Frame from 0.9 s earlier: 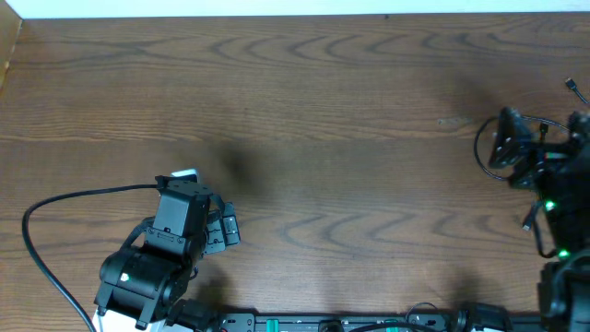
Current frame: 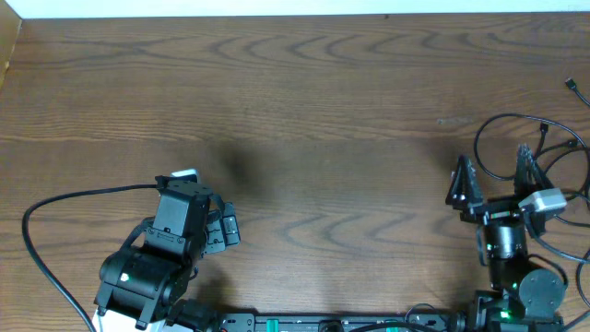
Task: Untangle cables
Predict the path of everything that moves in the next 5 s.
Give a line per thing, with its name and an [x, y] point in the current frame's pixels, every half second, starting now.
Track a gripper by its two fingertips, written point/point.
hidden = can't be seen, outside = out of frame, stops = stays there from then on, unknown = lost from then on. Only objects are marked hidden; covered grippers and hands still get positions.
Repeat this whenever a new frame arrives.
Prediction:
robot's left gripper: [175, 220]/[226, 212] [175, 220]/[226, 212] [175, 220]/[226, 212] [175, 220]/[226, 212] [175, 220]/[226, 212] [175, 220]/[226, 212] [175, 220]/[226, 212] [170, 219]/[221, 210] [177, 184]/[223, 176] [188, 168]/[234, 172] [177, 180]/[222, 179]
robot's right gripper: [462, 156]/[518, 148] [457, 165]/[507, 162] [455, 182]/[503, 188] [453, 184]/[506, 186] stops

